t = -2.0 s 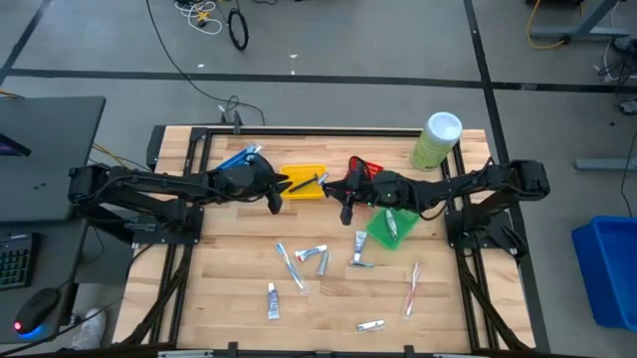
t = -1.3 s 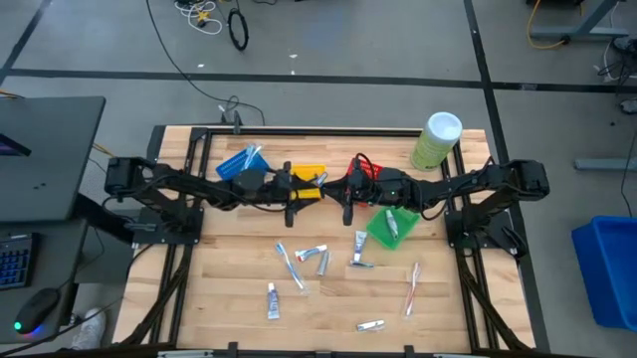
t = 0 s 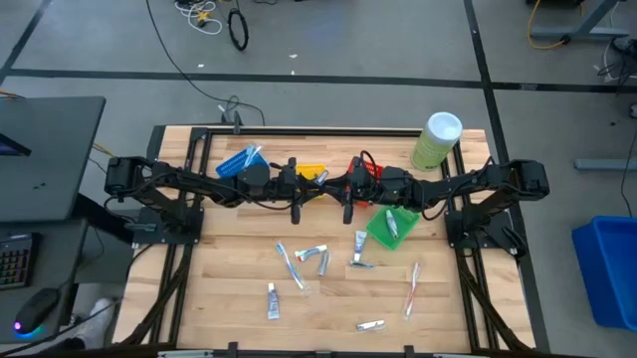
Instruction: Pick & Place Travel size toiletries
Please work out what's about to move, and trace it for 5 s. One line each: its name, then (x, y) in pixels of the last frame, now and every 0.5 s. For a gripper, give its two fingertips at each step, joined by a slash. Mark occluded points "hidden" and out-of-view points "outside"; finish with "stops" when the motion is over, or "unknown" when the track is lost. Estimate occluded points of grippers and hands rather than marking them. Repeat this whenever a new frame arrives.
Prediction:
dark disposable razor: (322, 182) (317, 177) (307, 173) (307, 176) (309, 179) (311, 182) stops
silver nail clipper: (361, 264) (361, 264) (361, 264) (361, 264) (361, 264) (361, 264) (361, 264) (361, 264) (361, 264) (358, 261) (350, 255)
robot's left gripper: (325, 187)/(325, 190) (317, 181)/(318, 184) (297, 179)/(298, 181) (295, 186)/(296, 188) (297, 182)/(300, 187) (312, 182)/(315, 188) (319, 199)/(321, 205) stops
robot's right gripper: (320, 187)/(321, 182) (326, 187)/(332, 176) (332, 201)/(338, 190) (331, 208)/(335, 198) (332, 209)/(335, 198) (332, 215)/(334, 204) (340, 253)/(339, 241) (361, 270)/(361, 258) (363, 272)/(363, 259) (361, 266)/(361, 261) (349, 236)/(349, 232)

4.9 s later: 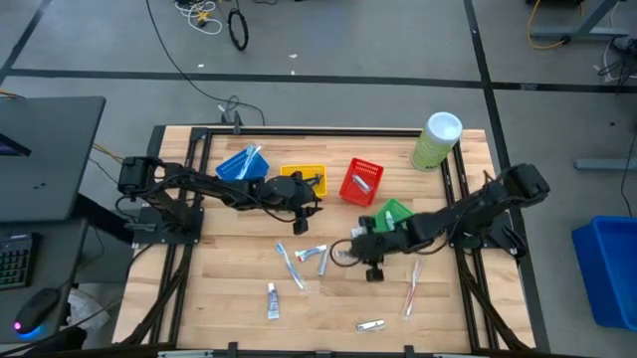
silver nail clipper: (350, 255) hidden (359, 182) (358, 191) stops
green plastic basket: (391, 225) (391, 225) (391, 225) (391, 225) (391, 225) (391, 225) (393, 224) (394, 223) (397, 222) (403, 220) (408, 219)
small pale toothpaste tube: (390, 225) (390, 225) (390, 225) (390, 225) (390, 225) (390, 225) (392, 224) (393, 223) (396, 222) (403, 221) hidden
robot's right gripper: (350, 255)/(350, 251) (357, 187)/(359, 183) (360, 185)/(363, 179) (350, 192)/(355, 182) (348, 237)/(349, 225) (362, 261)/(358, 247) (359, 256)/(354, 241) (360, 260)/(354, 241) (363, 258)/(357, 242) (361, 249)/(358, 242) (355, 242)/(354, 237)

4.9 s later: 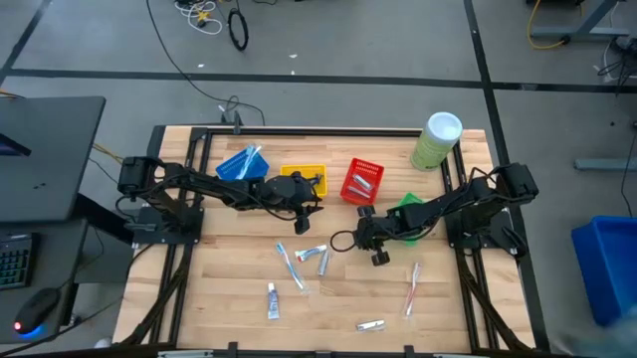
white and blue toothpaste tube: hidden hidden hidden hidden (414, 231) (414, 233) hidden hidden hidden hidden (394, 224)
green plastic basket: (407, 219) (409, 219) (410, 220) (413, 219) (423, 225) (426, 228) (424, 228) (417, 223) (408, 218) stops
small pale toothpaste tube: hidden hidden (409, 225) (410, 225) (418, 232) (420, 236) hidden hidden hidden hidden (400, 225)
robot's right gripper: (358, 242)/(357, 237) (350, 222)/(350, 217) (397, 208)/(400, 204) (393, 216)/(397, 212) (391, 215)/(398, 206) (422, 238)/(428, 229) (421, 239)/(427, 229) (403, 232)/(410, 220) (394, 226)/(401, 214) (377, 218)/(383, 207) (347, 215)/(348, 202)

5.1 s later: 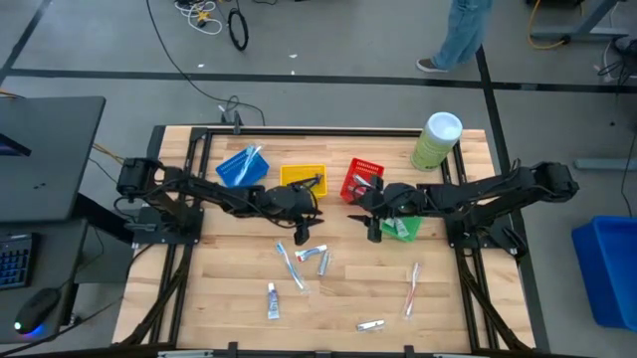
wrapped blue toothbrush: (291, 267) (291, 267) (291, 267) (288, 258) (282, 234) (276, 209) (268, 191) (258, 180) (248, 169) (242, 162) (239, 164)
robot's left gripper: (322, 214)/(323, 220) (315, 251)/(314, 258) (294, 265)/(292, 272) (293, 266)/(290, 272) (290, 270)/(290, 270) (289, 225)/(289, 226) (261, 178)/(261, 178) (247, 156)/(248, 157) (245, 155)/(246, 155) (243, 159)/(244, 159) (239, 157)/(244, 158)
robot's right gripper: (348, 216)/(349, 204) (357, 231)/(356, 221) (350, 227)/(349, 217) (348, 226)/(346, 215) (348, 225)/(347, 215) (347, 224)/(346, 214) (346, 222)/(345, 213) (345, 216)/(346, 208) stops

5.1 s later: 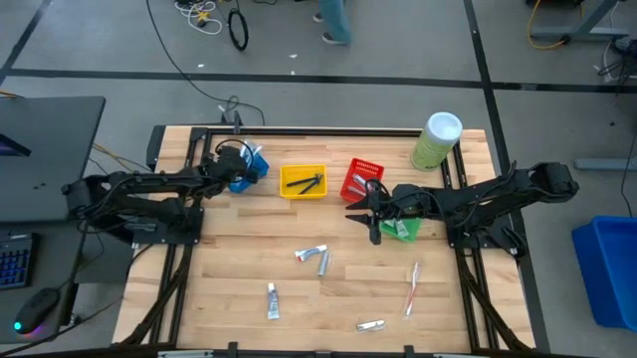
robot's left gripper: (238, 156)/(244, 158) (240, 155)/(246, 157) (272, 155)/(276, 160) (285, 171)/(288, 177) (291, 194)/(292, 200) (291, 212)/(291, 219) (287, 220)/(288, 227) (286, 220)/(287, 227) (287, 219)/(288, 226) (286, 213)/(288, 221) (286, 201)/(289, 208)
robot's right gripper: (346, 216)/(346, 208) (346, 216)/(346, 208) (346, 216)/(346, 208) (346, 216)/(346, 209) (346, 216)/(346, 209) (346, 216)/(346, 209) (346, 216)/(346, 209) (346, 216)/(346, 209) (346, 216)/(346, 209) (345, 220)/(345, 212) (334, 256)/(329, 244)

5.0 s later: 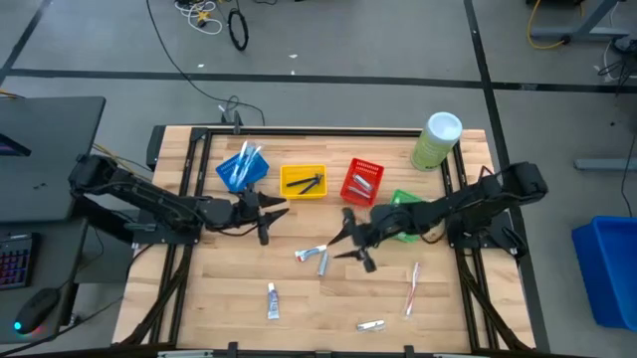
silver nail clipper: (323, 263) (323, 263) (323, 263) (323, 263) (325, 259) (332, 234) (347, 185) (355, 180) stops
robot's right gripper: (334, 256)/(329, 244) (325, 273)/(319, 263) (325, 273)/(317, 260) (326, 275)/(320, 266) (321, 270)/(319, 266) (334, 227)/(333, 223) (348, 179)/(351, 175) (357, 177)/(360, 173) (348, 182)/(354, 174) (329, 218)/(331, 207) (315, 241)/(316, 225)

